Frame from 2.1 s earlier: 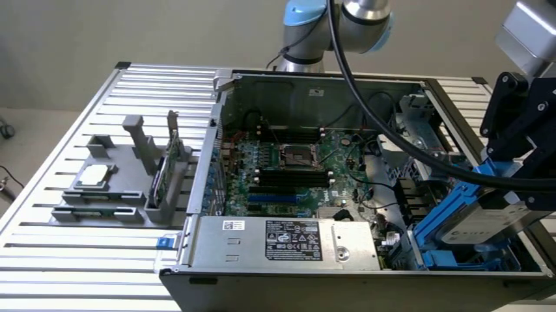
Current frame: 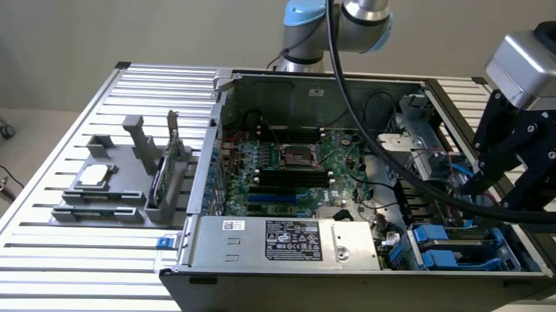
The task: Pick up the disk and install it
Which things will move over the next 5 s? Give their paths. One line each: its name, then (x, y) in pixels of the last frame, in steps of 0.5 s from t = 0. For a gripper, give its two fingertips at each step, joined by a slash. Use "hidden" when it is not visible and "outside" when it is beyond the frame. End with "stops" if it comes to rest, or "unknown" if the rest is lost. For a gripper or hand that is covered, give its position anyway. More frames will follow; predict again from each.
gripper: (474, 194)/(490, 223) (472, 198)/(487, 227) (476, 205)/(487, 225) (479, 211)/(486, 225) (475, 209)/(483, 222) (470, 205)/(477, 217) (464, 205)/(471, 217) (460, 209)/(466, 220) (456, 213)/(463, 224) (454, 217)/(460, 228) (451, 220)/(457, 232)

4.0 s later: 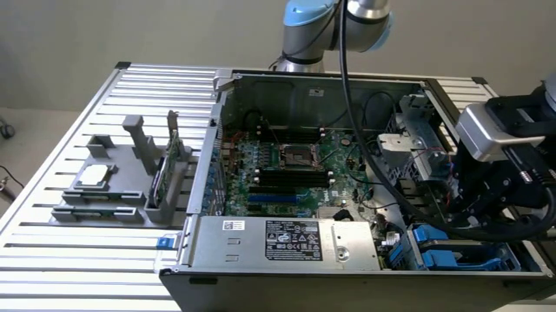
gripper: (456, 213)/(463, 224) (454, 217)/(460, 228) (451, 220)/(457, 232) (449, 223)/(455, 234) (453, 219)/(459, 230) (459, 213)/(465, 225) (463, 208)/(470, 220) stops

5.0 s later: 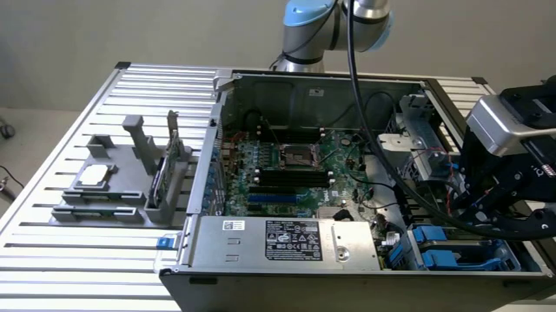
gripper: (463, 208)/(470, 220) (468, 203)/(475, 215) (474, 197)/(481, 209) (476, 196)/(482, 208) (477, 196)/(482, 207) (478, 195)/(483, 207) (479, 196)/(483, 207) (481, 196)/(483, 208) (483, 197)/(484, 208) stops

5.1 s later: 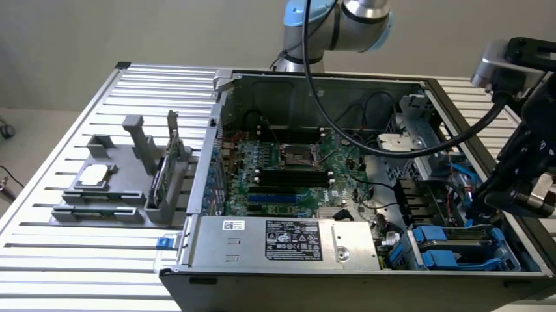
gripper: (487, 199)/(485, 209) (489, 200)/(486, 209) (491, 201)/(487, 210) (493, 203)/(487, 210) (495, 204)/(488, 211) (497, 206)/(488, 212) (498, 207)/(489, 213) (500, 209)/(489, 213) (501, 211)/(490, 214) (503, 213)/(490, 215) (504, 215)/(490, 216)

